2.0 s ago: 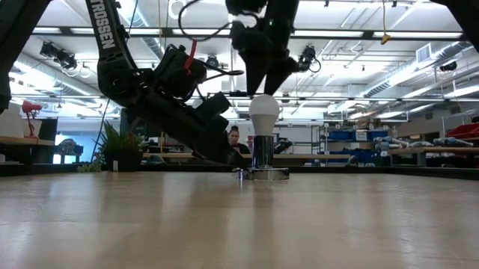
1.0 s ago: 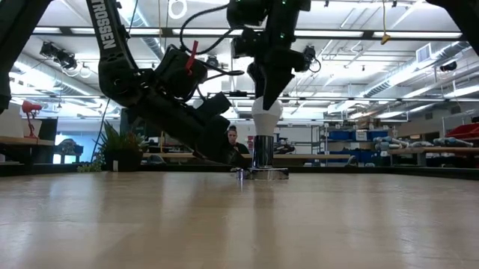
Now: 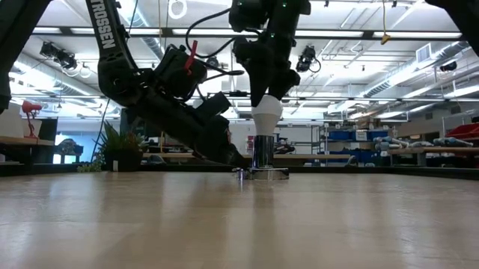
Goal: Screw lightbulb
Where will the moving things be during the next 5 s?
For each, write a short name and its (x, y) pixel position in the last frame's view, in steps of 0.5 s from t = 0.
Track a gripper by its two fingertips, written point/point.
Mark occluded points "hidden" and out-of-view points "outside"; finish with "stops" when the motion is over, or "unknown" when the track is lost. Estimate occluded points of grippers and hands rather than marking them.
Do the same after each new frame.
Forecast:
robot's right gripper: (255, 106)/(269, 112) (259, 107)/(250, 106) (251, 92)/(257, 94) (253, 108)/(268, 115) (262, 110)/(255, 113) (251, 90)/(255, 95) (252, 106)/(267, 112) (258, 109)/(259, 112) (258, 101)/(250, 104) (245, 87)/(261, 96) (258, 108)/(264, 111)

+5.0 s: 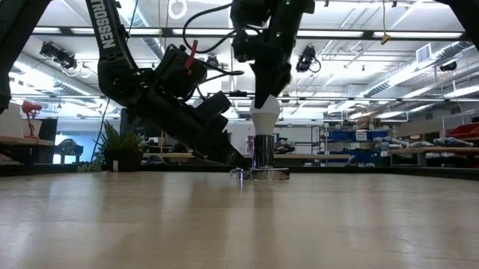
robot's right gripper: (258, 108)/(264, 111) (267, 110)/(255, 107) (249, 95)/(263, 102) (256, 114)/(267, 118) (266, 115)/(255, 115) (260, 111)/(262, 114) (250, 104)/(270, 112) (260, 110)/(264, 113) (272, 113)/(262, 108) (253, 97)/(268, 100) (256, 108)/(273, 112)

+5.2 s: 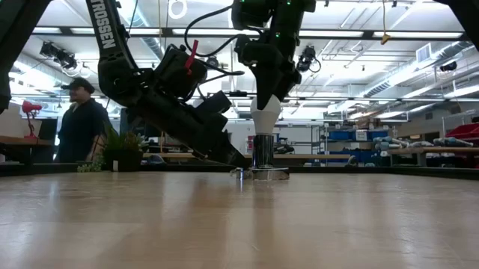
white lightbulb: (266, 115) (263, 111) (259, 113) (254, 114) (270, 114) (276, 115) (274, 115) (269, 116) (264, 117) (222, 140) (174, 162)
robot's right gripper: (261, 108)/(271, 111) (268, 106)/(258, 106) (261, 101)/(262, 101) (256, 100)/(264, 102) (274, 83)/(275, 82) (269, 60)/(274, 63) (291, 84)/(299, 92) (287, 99)/(295, 112) (270, 119)/(282, 128) (256, 111)/(269, 123) (259, 119)/(267, 125)

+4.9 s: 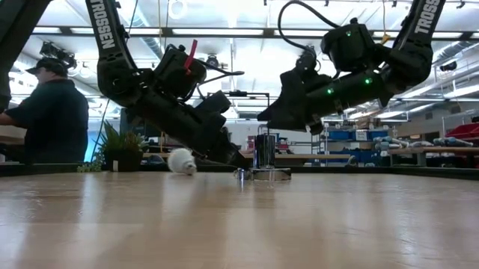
white lightbulb: (182, 162) (155, 161) (168, 161) (206, 162) (231, 162) stops
robot's left gripper: (246, 169)/(247, 169) (241, 153)/(241, 153) (237, 129)/(237, 129) (218, 114)/(218, 114) (209, 100)/(209, 100) (197, 90)/(197, 90) (169, 89)/(169, 89) (157, 87)/(157, 87) (146, 84)/(146, 84) (134, 78)/(134, 78) (133, 77)/(133, 77)
robot's right gripper: (258, 118)/(267, 125) (263, 124)/(263, 124) (267, 120)/(267, 120) (283, 116)/(283, 116) (319, 90)/(319, 90) (343, 90)/(343, 90) (356, 88)/(356, 88) (371, 85)/(371, 85) (376, 95)/(376, 95) (372, 76)/(372, 76) (372, 74)/(372, 74)

